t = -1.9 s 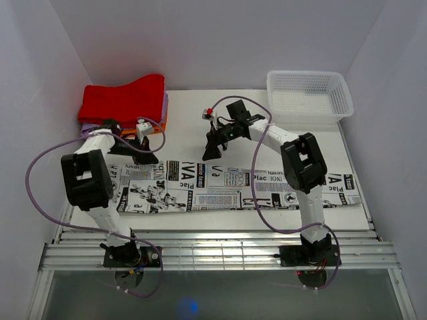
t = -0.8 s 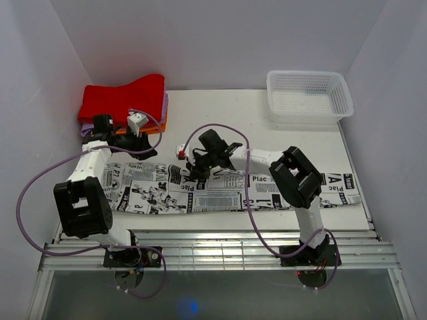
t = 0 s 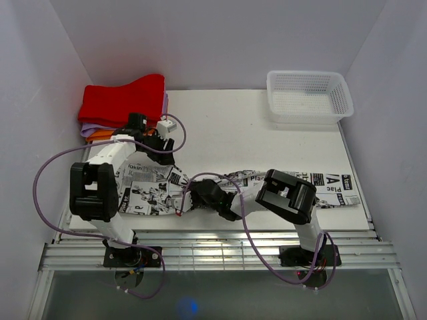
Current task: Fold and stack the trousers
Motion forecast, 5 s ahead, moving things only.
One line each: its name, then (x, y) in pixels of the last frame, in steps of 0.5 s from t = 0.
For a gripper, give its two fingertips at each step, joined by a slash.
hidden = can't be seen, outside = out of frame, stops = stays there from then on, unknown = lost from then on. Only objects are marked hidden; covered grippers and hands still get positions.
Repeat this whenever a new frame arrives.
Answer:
newspaper-print trousers: (222, 192) (222, 192) (223, 190) (222, 187) (222, 186) (222, 186) (220, 184) stops
robot's left gripper: (167, 157)/(174, 163) (169, 162)/(176, 167) (172, 162)/(172, 162) (166, 145)/(168, 146) (147, 121)/(161, 125) (132, 170)/(143, 171) (112, 174)/(123, 172) (87, 177)/(100, 175) (94, 198)/(102, 192) (99, 188)/(99, 188) (99, 186)/(99, 186)
robot's right gripper: (189, 184)/(189, 183) (189, 185)/(189, 184) (190, 187)/(188, 171) (192, 188)/(191, 179) (193, 177)/(195, 155) (265, 192)/(276, 180) (286, 190)/(298, 185) (312, 188)/(326, 182) (335, 198)/(354, 191) (358, 209)/(378, 204) (352, 205)/(367, 206)

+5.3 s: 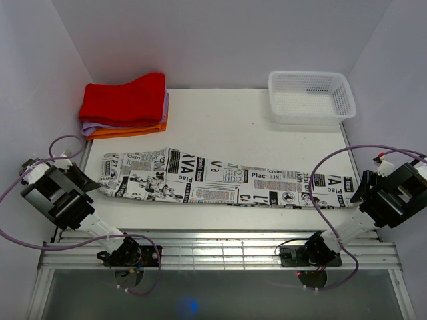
robot's left gripper: (99, 186)/(99, 186) (99, 186)/(99, 186) (99, 186)/(99, 186) (99, 186)/(99, 186) (99, 186)/(99, 186) (99, 186)/(99, 186) (87, 174)/(87, 174) (89, 178)/(90, 177) (91, 184)/(94, 182) (95, 185)/(95, 185) (98, 184)/(102, 181)
robot's right gripper: (349, 201)/(361, 205) (344, 203)/(356, 207) (348, 200)/(351, 201) (351, 199)/(351, 199) (342, 198)/(347, 200) (334, 196)/(347, 203) (332, 197)/(347, 204) (337, 199)/(347, 204) (347, 201)/(348, 202) (353, 194)/(353, 194) (354, 189)/(354, 189)

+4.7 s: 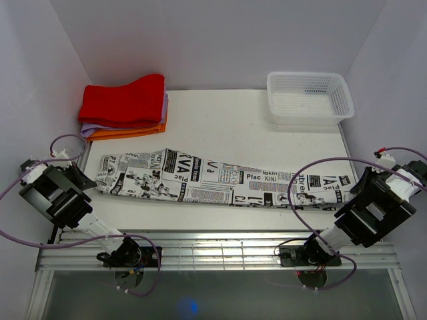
robot's left gripper: (96, 184)/(96, 184) (101, 186)/(106, 182) (101, 191)/(107, 185) (92, 189)/(98, 183) (98, 196)/(104, 189) (103, 195)/(108, 187) (105, 193)/(109, 184) (106, 189)/(110, 181) (107, 189)/(110, 181) (104, 193)/(107, 183) (103, 193)/(107, 183)

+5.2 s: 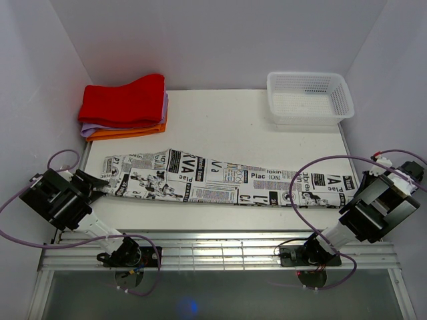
newspaper-print trousers: (221, 183) (221, 183) (219, 183) (217, 183) (211, 182) (200, 181) (189, 179) (182, 179) stops
robot's left gripper: (103, 193)/(107, 183) (103, 193)/(107, 183) (103, 193)/(107, 184) (98, 191)/(104, 182) (75, 173)/(93, 165) (88, 163)/(105, 156) (88, 163)/(104, 154) (88, 167)/(104, 157) (91, 170)/(107, 160) (96, 166)/(112, 158) (164, 163)/(171, 166)
robot's right gripper: (356, 197)/(356, 197) (352, 200)/(358, 202) (351, 199)/(359, 201) (347, 196)/(347, 196) (335, 170)/(335, 170) (274, 157)/(274, 156) (223, 171)/(224, 170) (205, 179)/(205, 179) (200, 176)/(200, 176) (185, 179)/(196, 172) (248, 160)/(248, 159)

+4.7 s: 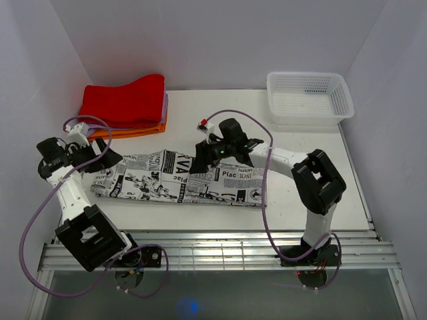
newspaper-print trousers: (181, 179) (181, 179) (181, 179) (181, 179) (181, 179) (181, 180) (179, 180) (178, 180) (181, 178) (188, 177) (194, 176)
robot's left gripper: (106, 160)/(122, 156) (180, 169)/(185, 171) (192, 173)/(198, 172) (188, 176)/(194, 176) (192, 178)/(192, 178) (189, 177)/(189, 177) (187, 180)/(187, 180) (187, 179)/(187, 179) (187, 178)/(187, 178) (196, 179)/(196, 179) (190, 175)/(198, 174)
robot's right gripper: (190, 171)/(197, 165) (251, 173)/(251, 173) (248, 186)/(249, 186) (252, 181)/(256, 180) (264, 178)/(269, 178) (266, 180)/(274, 181) (261, 181)/(266, 184) (252, 191)/(256, 193) (259, 191)/(259, 191) (266, 167)/(273, 170) (269, 177)/(269, 177)

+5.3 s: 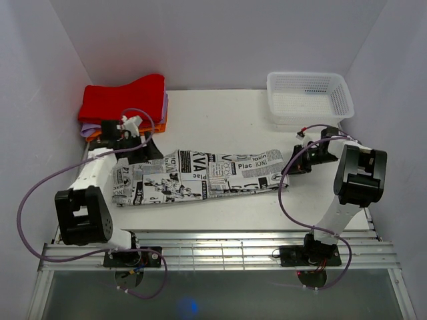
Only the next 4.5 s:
newspaper-print trousers: (198, 176) (208, 174) (205, 173) (200, 173) (194, 175) (188, 177) (186, 176) (184, 176) stops
robot's left gripper: (149, 160)/(163, 157) (126, 182)/(137, 177) (147, 182)/(147, 182) (151, 180)/(151, 180) (149, 181)/(149, 181) (149, 181)/(149, 181) (149, 181)/(149, 181) (150, 181)/(150, 181) (142, 182)/(148, 177) (106, 161)/(114, 156)
robot's right gripper: (282, 173)/(282, 173) (294, 152)/(294, 152) (266, 145)/(266, 145) (212, 156)/(212, 156) (180, 172)/(181, 172) (167, 177)/(167, 177) (157, 174)/(158, 173) (148, 178)/(149, 178) (147, 181)/(147, 181) (142, 176)/(152, 172)

